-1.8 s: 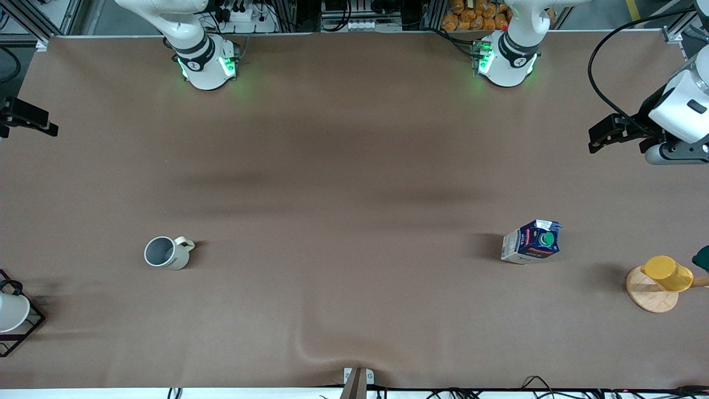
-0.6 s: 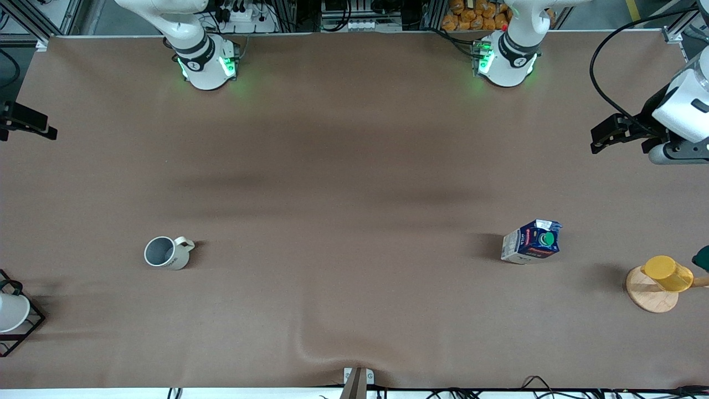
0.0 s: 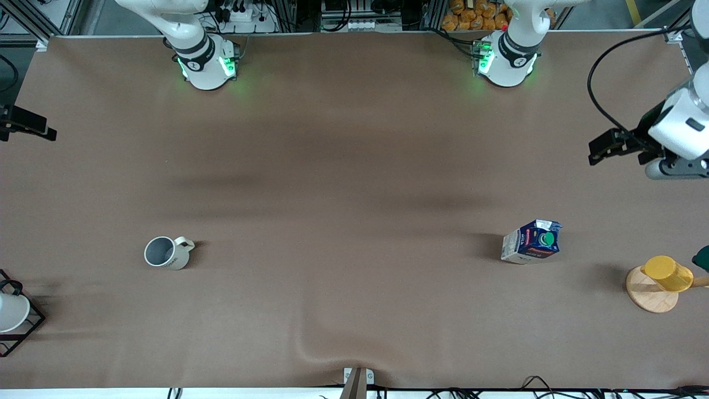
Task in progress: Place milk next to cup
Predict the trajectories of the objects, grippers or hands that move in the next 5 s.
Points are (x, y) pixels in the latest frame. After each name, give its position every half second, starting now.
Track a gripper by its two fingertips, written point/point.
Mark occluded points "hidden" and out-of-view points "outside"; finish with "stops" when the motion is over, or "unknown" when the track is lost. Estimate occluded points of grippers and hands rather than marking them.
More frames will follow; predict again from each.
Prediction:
grey mug: (167, 253) (167, 253) (167, 253) (167, 253) (167, 253) (167, 253) (167, 252) (167, 250) (167, 250) (165, 255) (180, 259)
blue and white milk carton: (531, 242) (531, 242) (531, 242) (531, 242) (531, 242) (531, 242) (533, 243) (536, 244) (539, 244) (545, 234) (549, 227)
robot's left gripper: (592, 162)/(638, 161) (588, 202)/(630, 200) (572, 222)/(611, 220) (547, 234)/(582, 234) (532, 239)/(567, 240) (522, 237)/(555, 241) (521, 238)/(548, 241) (531, 240)/(548, 241) (544, 241)/(559, 242) (553, 228)/(568, 229) (554, 221)/(570, 221)
robot's right gripper: (9, 136)/(54, 135) (33, 146)/(75, 144) (62, 163)/(99, 162) (91, 189)/(121, 190) (98, 216)/(129, 211) (115, 253)/(145, 238) (123, 263)/(150, 244) (136, 258)/(154, 246) (146, 254)/(150, 251) (149, 257)/(150, 256) (140, 268)/(141, 267)

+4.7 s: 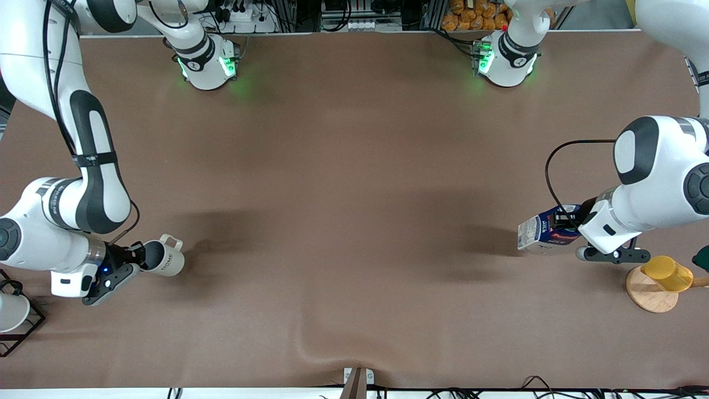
grey mug: (164, 257) (195, 261) (227, 265) (275, 258) (318, 246) (336, 238) stops
blue and white milk carton: (548, 229) (549, 225) (550, 220) (547, 218) (534, 215) (507, 208) (471, 194) (428, 184) (382, 177) (353, 174) (345, 175)
robot's left gripper: (554, 226)/(569, 226) (556, 218)/(571, 219) (556, 216)/(572, 216) (556, 215)/(572, 216) (536, 213)/(552, 213) (512, 205)/(528, 204) (479, 194)/(495, 193) (417, 164)/(432, 162) (363, 160)/(378, 160) (342, 166)/(355, 165) (337, 170)/(350, 168)
robot's right gripper: (144, 264)/(145, 263) (146, 269)/(147, 268) (197, 273)/(198, 272) (264, 269)/(264, 267) (315, 246)/(315, 245) (330, 239)/(332, 235) (304, 252)/(324, 231) (245, 239)/(279, 221) (148, 218)/(189, 207) (96, 214)/(138, 210) (90, 216)/(131, 213)

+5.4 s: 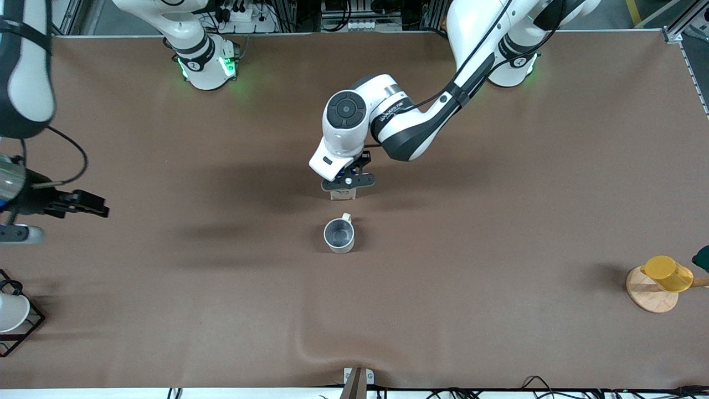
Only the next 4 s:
robot's left gripper: (335, 170)/(348, 169) (334, 171)/(348, 169) (330, 176)/(360, 172) (324, 172)/(357, 167) (366, 175)/(402, 166) (444, 194)/(481, 181) (509, 186)/(548, 173) (555, 182)/(598, 179) (572, 159)/(618, 160)
robot's right gripper: (68, 213)/(108, 212) (12, 156)/(56, 155) outside/(38, 111) outside/(39, 122) (22, 145)/(66, 142) (36, 131)/(79, 131) (33, 137)/(78, 137) stops

